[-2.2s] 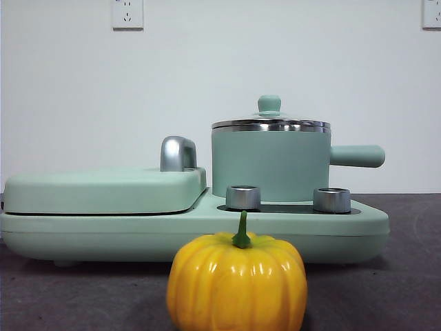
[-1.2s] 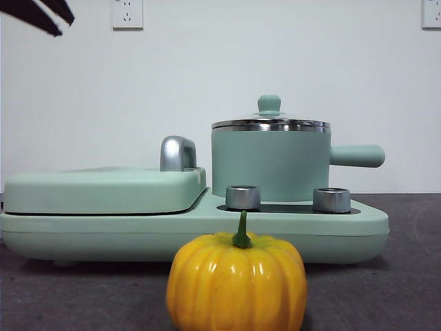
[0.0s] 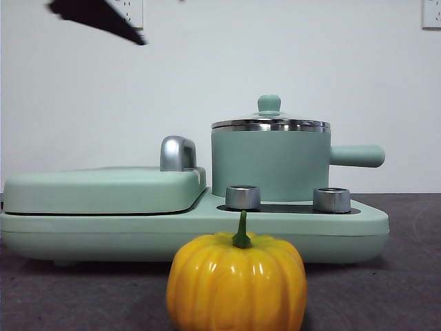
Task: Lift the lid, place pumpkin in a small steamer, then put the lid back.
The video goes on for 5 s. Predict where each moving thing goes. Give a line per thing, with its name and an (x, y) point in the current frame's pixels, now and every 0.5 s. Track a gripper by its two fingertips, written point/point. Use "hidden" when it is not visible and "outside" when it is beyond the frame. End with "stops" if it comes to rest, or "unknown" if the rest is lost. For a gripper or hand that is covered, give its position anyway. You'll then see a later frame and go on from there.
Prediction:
glass lid with green knob: (271, 117) (271, 117) (271, 117) (271, 117) (271, 115) (252, 83) (187, 33) (128, 31) (110, 32) (106, 33) (105, 33)
yellow toy pumpkin: (237, 284) (237, 284) (237, 284) (237, 284) (237, 284) (237, 284) (237, 284) (237, 284) (237, 284) (237, 284) (240, 260)
left gripper: (145, 44)/(183, 1) (217, 65)/(253, 32) (250, 98)/(285, 83) (258, 110)/(286, 104) (261, 109)/(282, 106) (241, 72)/(263, 68) (178, 18)/(200, 13) (121, 16)/(144, 12) (105, 17)/(127, 13) (101, 18)/(124, 14) (100, 18)/(123, 15)
right gripper: outside outside outside outside outside outside (302, 21)/(357, 60) (226, 119)/(303, 161) (195, 224)/(282, 229) (184, 298)/(274, 274) (195, 300)/(280, 262)

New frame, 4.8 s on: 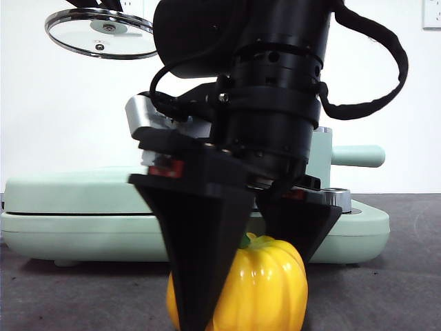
glass lid with green knob: (105, 33) (105, 34) (103, 35) (103, 35) (103, 35) (103, 35) (103, 35) (112, 33) (146, 25) (213, 34) (262, 67)
yellow toy pumpkin: (237, 284) (246, 217) (264, 81) (269, 94) (279, 134) hidden hidden hidden hidden hidden hidden
left gripper: (101, 18)/(123, 14) (100, 19)/(123, 15) (98, 20)/(121, 17) (98, 20)/(121, 17) (98, 20)/(121, 17) (98, 20)/(121, 17) (98, 20)/(121, 17) (107, 17)/(129, 13) (138, 9)/(161, 4) (202, 21)/(225, 15) (249, 54)/(273, 47)
right gripper: (192, 330)/(277, 288) (201, 244)/(284, 217) (233, 98)/(293, 97) (243, 106)/(292, 107) (252, 149)/(297, 147) (248, 176)/(294, 172) (238, 163)/(292, 160) (232, 126)/(285, 127) outside outside outside

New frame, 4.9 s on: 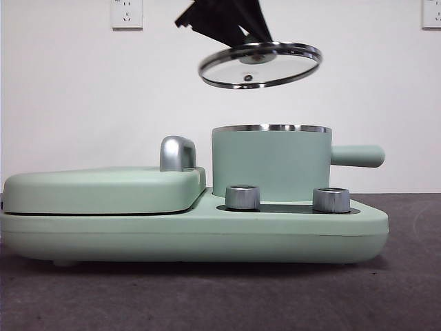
glass lid with green knob: (260, 63) (276, 96) (278, 110) (274, 116) (271, 116) (268, 115) (273, 116) stops
left gripper: (247, 50)/(271, 43) (264, 84)/(287, 80) (266, 102)/(289, 99) (263, 112)/(285, 109) (259, 112)/(282, 109) (257, 111)/(280, 109) (262, 111)/(284, 109) (257, 107)/(284, 103) (226, 69)/(278, 49) (155, 32)/(206, 0) (69, 0)/(118, 0)

